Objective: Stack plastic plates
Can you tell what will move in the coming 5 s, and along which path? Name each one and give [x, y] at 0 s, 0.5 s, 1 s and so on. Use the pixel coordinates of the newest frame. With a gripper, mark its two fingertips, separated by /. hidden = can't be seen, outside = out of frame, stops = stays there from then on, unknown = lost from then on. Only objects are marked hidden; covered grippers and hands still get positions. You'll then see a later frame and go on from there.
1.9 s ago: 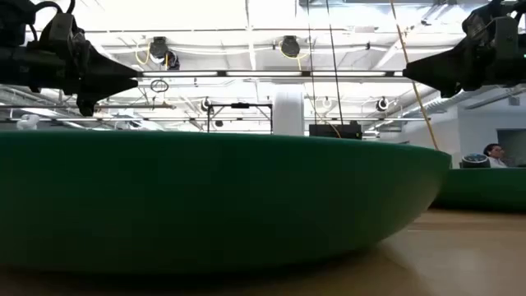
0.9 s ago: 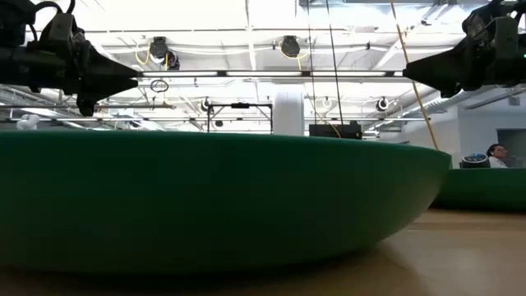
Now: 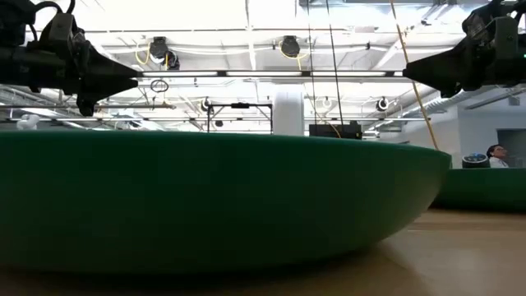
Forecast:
robot's left gripper: [139, 84]/[138, 75] [139, 84]/[138, 75] [139, 67]/[137, 54] [135, 46]/[133, 34] [141, 52]/[138, 38] [155, 61]/[153, 45] [177, 64]/[177, 49] [172, 112]/[171, 103] [172, 124]/[170, 117] [168, 128]/[166, 122] [168, 142]/[168, 135]
robot's right gripper: [408, 77]/[405, 81] [408, 77]/[405, 81] [408, 56]/[405, 65] [408, 36]/[402, 48] outside outside outside outside outside outside outside

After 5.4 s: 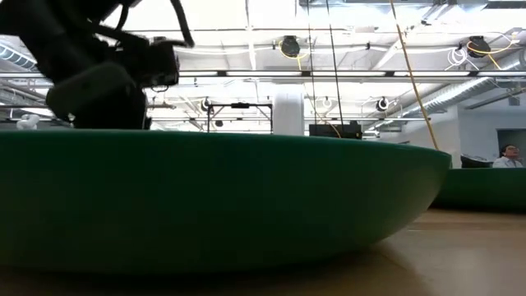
dark green plastic plate: [193, 199] [188, 198] [175, 194] [192, 180] [290, 66] [349, 30] [416, 47] [440, 76] [448, 109] [453, 128] [454, 135]
robot's left gripper: [163, 183]/[162, 186] [161, 191]/[160, 196] [160, 193]/[160, 195] [190, 128]/[190, 128] [242, 79]/[243, 78] [269, 74]/[269, 73] [321, 78]/[322, 77] [345, 99]/[346, 98] [350, 112]/[351, 111] [351, 127]/[352, 127] [351, 127]/[352, 126]

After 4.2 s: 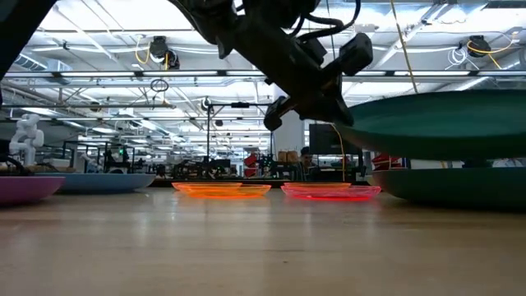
dark green plastic plate: [452, 125] [453, 131] [454, 139] [454, 146] [457, 148] [466, 161] [482, 178] stops
robot's left gripper: [351, 121]/[352, 120] [351, 127]/[352, 126] [349, 127]/[354, 125] [348, 128]/[355, 124] [353, 123]/[360, 118] [354, 124]/[361, 118] [351, 92]/[358, 87] [271, 78]/[275, 79] [230, 96]/[233, 98] [202, 63]/[204, 63] [184, 43]/[186, 41]
robot's right gripper: outside outside outside outside outside outside outside outside [356, 30]/[357, 37] [322, 62]/[326, 68] [357, 115]/[364, 116]

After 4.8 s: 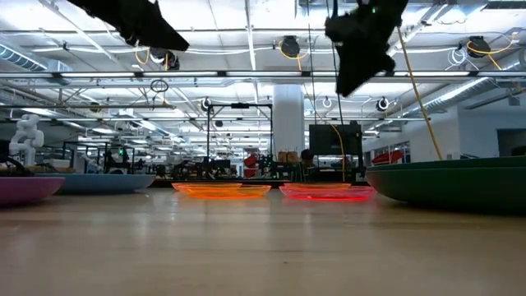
pale green plastic plate: hidden hidden hidden hidden hidden hidden hidden [410, 165] [410, 121] [411, 99] [461, 109]
robot's left gripper: [188, 48]/[190, 46] [182, 48]/[183, 46] [185, 28]/[186, 26] [180, 35]/[181, 34] [178, 40]/[179, 38] [174, 45]/[175, 44] [179, 37]/[180, 36] [180, 36]/[181, 35] [180, 36]/[181, 35] [182, 32]/[183, 31] [182, 32]/[183, 31]
robot's right gripper: [340, 96]/[346, 99] [370, 136]/[376, 135] [341, 137]/[348, 136] [362, 142]/[370, 142] [370, 157]/[380, 155] [374, 184]/[382, 179] [376, 182]/[377, 182] [390, 157]/[390, 156] [387, 112]/[387, 112] [399, 71]/[399, 72] [485, 80]/[484, 80]

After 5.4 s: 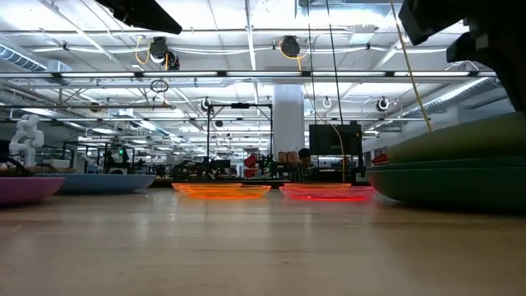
robot's left gripper: [182, 32]/[183, 31] [182, 32]/[183, 31] [182, 32]/[183, 31] [182, 32]/[183, 31] [178, 39]/[178, 39] [171, 51]/[171, 50] [165, 86]/[168, 85] [150, 139]/[155, 138] [128, 154]/[134, 154] [136, 151]/[141, 151] [131, 154]/[136, 154]
robot's right gripper: outside outside/[524, 136] outside/[518, 135] [450, 83]/[446, 85] [307, 75]/[309, 76] [322, 69]/[322, 69] [328, 40]/[328, 41] [369, 21]/[367, 23] [401, 17]/[396, 20] [414, 4]/[408, 7] [414, 3]/[408, 7]

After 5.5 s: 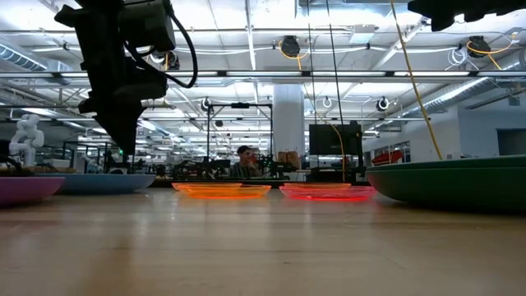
blue plastic plate: [94, 183] [94, 183] [94, 183] [94, 183] [94, 182] [94, 182] [137, 152] [208, 103] [266, 93] [322, 93] [378, 93]
robot's left gripper: [132, 155]/[132, 155] [128, 157]/[133, 157] [122, 157]/[132, 158] [123, 157]/[133, 159] [123, 179]/[132, 185] [125, 190]/[129, 194] [133, 175]/[134, 175] [208, 107]/[208, 108] [287, 43]/[287, 43] [344, 61]/[344, 61] [390, 78]/[391, 78]
robot's right gripper: [414, 3]/[408, 7] [414, 3]/[408, 7] [414, 4]/[408, 8] [414, 4]/[408, 9] [414, 4]/[408, 9] [414, 4]/[408, 9] [414, 4]/[408, 8] [414, 3]/[408, 7] outside outside outside

